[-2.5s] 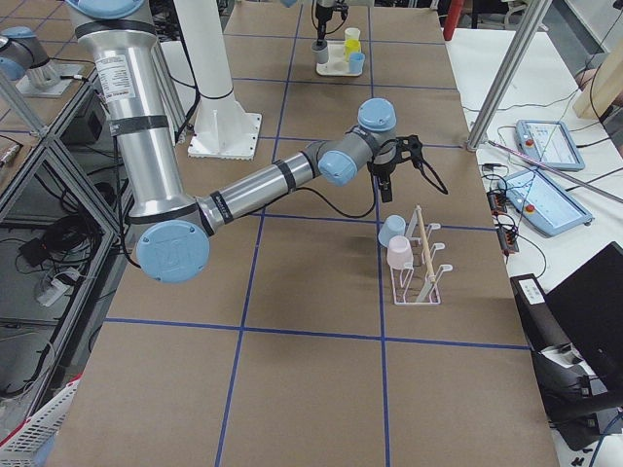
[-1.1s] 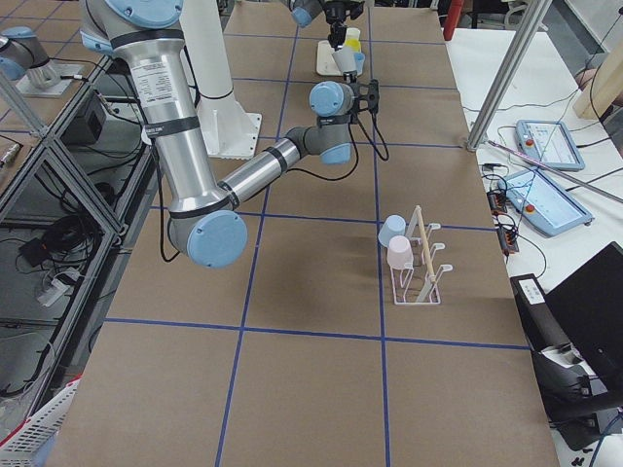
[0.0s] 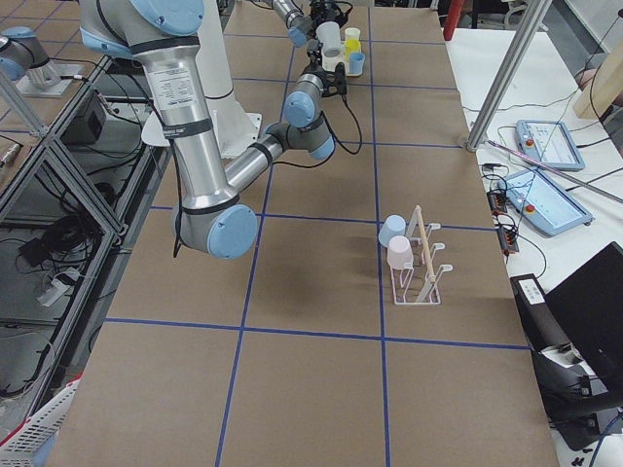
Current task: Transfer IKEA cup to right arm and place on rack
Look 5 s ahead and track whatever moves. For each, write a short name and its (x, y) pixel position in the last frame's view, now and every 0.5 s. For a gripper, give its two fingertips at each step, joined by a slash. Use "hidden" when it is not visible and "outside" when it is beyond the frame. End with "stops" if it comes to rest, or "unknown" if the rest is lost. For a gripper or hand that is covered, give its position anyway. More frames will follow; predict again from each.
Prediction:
grey cup: (329, 39) (325, 37) (320, 35) (316, 33) (317, 33) (317, 33) (326, 55) (337, 84) (359, 136) (381, 188) (397, 231)
robot's left gripper: (321, 41)/(321, 40) (307, 38)/(308, 37) (306, 37)/(307, 36) (307, 37)/(308, 36) (309, 37)/(309, 37) (307, 40)/(313, 34) (311, 42)/(328, 22) (326, 58)/(338, 42) (350, 49)/(357, 41) (361, 25)/(365, 24) (362, 12)/(363, 17)
robot's right gripper: (321, 45)/(326, 72) (320, 30)/(325, 58) (320, 25)/(324, 52) (319, 24)/(323, 50) (320, 26)/(323, 47) (320, 26)/(323, 46) (326, 31)/(329, 51) (338, 82)/(342, 102) (362, 136)/(365, 157) (387, 180)/(391, 202) (397, 222)/(403, 244)

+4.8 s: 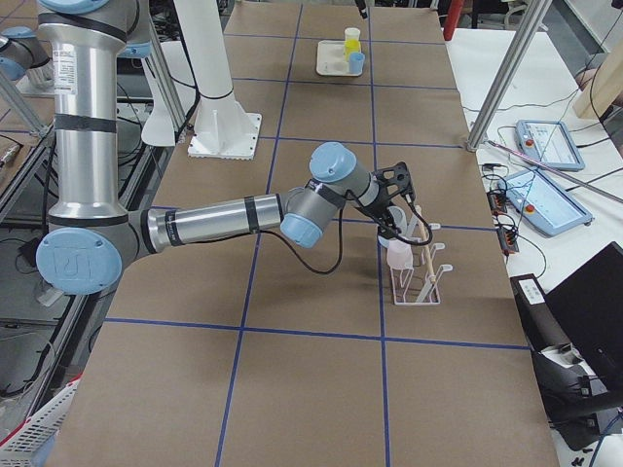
grey cup: (394, 221) (401, 248) (406, 267) (407, 268) (408, 268) (407, 270) (406, 273) stops
robot's left gripper: (363, 15)/(365, 18) (361, 12)/(362, 17) (360, 12)/(362, 17) (360, 12)/(362, 17) (360, 12)/(362, 17) (360, 12)/(362, 17) (358, 14)/(360, 19) (355, 15)/(357, 23) (351, 18)/(352, 28) (349, 25)/(350, 33) (345, 33)/(345, 34)
robot's right gripper: (393, 209)/(398, 231) (407, 240)/(414, 262) (412, 249)/(418, 270) (410, 250)/(416, 271) (412, 250)/(419, 270) (412, 256)/(419, 276) (408, 250)/(418, 277) (411, 245)/(421, 271) (410, 228)/(419, 254) (402, 222)/(410, 249) (401, 221)/(409, 248)

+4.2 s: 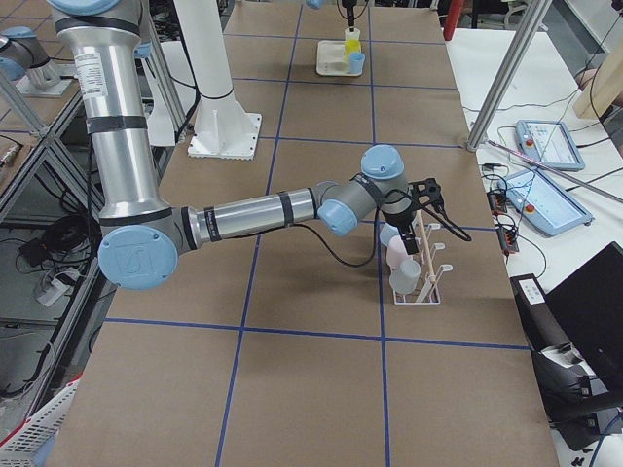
white cup: (352, 38) (352, 33) (352, 28) (356, 19) (358, 15) (351, 24) (344, 32) (337, 27) (330, 23) (320, 21) (316, 20)
robot's left gripper: (350, 21)/(351, 31) (347, 31)/(347, 35) (348, 26)/(348, 26) (355, 13)/(355, 13) (357, 6)/(357, 6) (349, 22)/(349, 22) (343, 31)/(343, 31) (332, 32)/(333, 32) (322, 28)/(323, 27) (309, 28)/(310, 27) (309, 28)/(310, 27)
robot's right gripper: (405, 224)/(414, 251) (401, 222)/(409, 248) (401, 221)/(409, 247) (398, 201)/(403, 227) (384, 147)/(384, 173) (356, 92)/(357, 119) (328, 59)/(331, 87) (317, 38)/(320, 66) (315, 24)/(317, 53) (316, 19)/(318, 48) (316, 15)/(318, 44)

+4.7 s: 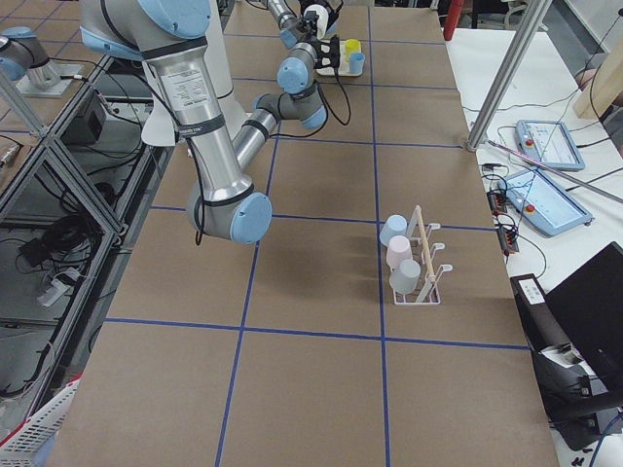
white cup: (316, 20) (316, 20) (316, 20) (316, 20) (324, 25) (337, 36) (371, 72) (404, 108) (430, 153) (450, 193) (444, 212)
robot's left gripper: (309, 28)/(309, 27) (309, 28)/(310, 27) (308, 28)/(309, 28) (308, 29)/(309, 27) (303, 34)/(318, 15) (324, 40)/(334, 19) (355, 33)/(362, 22) (366, 23)/(371, 20) (364, 18)/(368, 20) stops
robot's right gripper: (316, 17)/(318, 46) (316, 15)/(318, 44) (316, 16)/(318, 42) (316, 17)/(318, 39) (317, 17)/(319, 38) (335, 30)/(336, 51) (371, 63)/(372, 84) (400, 96)/(402, 116) (429, 142)/(435, 159) (451, 181)/(460, 198) (446, 200)/(454, 217)

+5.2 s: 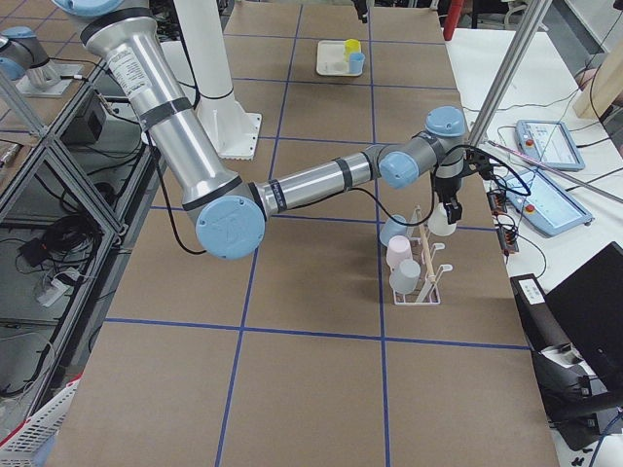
white cup: (442, 221) (439, 225) (436, 230) (433, 234) stops
yellow cup: (352, 50) (352, 50) (352, 50) (352, 50) (352, 50) (352, 50) (349, 50) (347, 51) (355, 40) (362, 29) (363, 26)
robot's left gripper: (361, 19)/(365, 22) (361, 19)/(365, 22) (361, 21)/(365, 26) (358, 24)/(361, 32) (352, 25)/(354, 34) (351, 30)/(353, 40) (349, 36)/(350, 44) (345, 44)/(345, 44) (352, 29)/(352, 29) (360, 24)/(360, 24) (362, 25)/(362, 24)
robot's right gripper: (443, 205)/(451, 222) (435, 212)/(443, 228) (429, 209)/(439, 231) (433, 199)/(444, 221) (429, 189)/(439, 212) (419, 177)/(427, 201) (417, 175)/(424, 198) (415, 175)/(423, 198) (415, 168)/(422, 190) (393, 127)/(395, 151) (364, 72)/(363, 100)

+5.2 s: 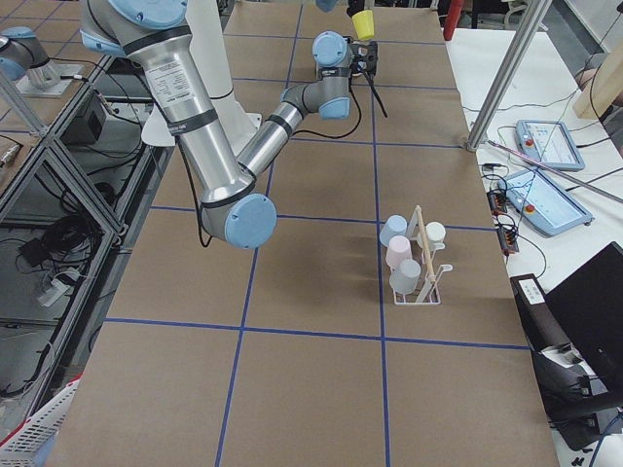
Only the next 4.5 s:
yellow cup: (363, 24) (345, 20) (335, 16) (327, 13) (318, 10) (316, 9) (316, 9) (321, 10) (333, 16) (363, 53)
robot's left gripper: (359, 26)/(359, 26) (340, 27)/(340, 27) (324, 24)/(324, 23) (320, 17)/(320, 16) (315, 16)/(315, 16) (313, 14)/(314, 14) (313, 15)/(314, 14) (308, 21)/(320, 6) (320, 30)/(334, 8) (341, 40)/(350, 25)
robot's right gripper: (351, 53)/(350, 82) (334, 29)/(334, 59) (325, 7)/(325, 38) outside/(321, 29) outside/(322, 26) outside/(323, 24) outside/(323, 21) outside/(324, 20) (331, 6)/(331, 29) (364, 36)/(363, 59)

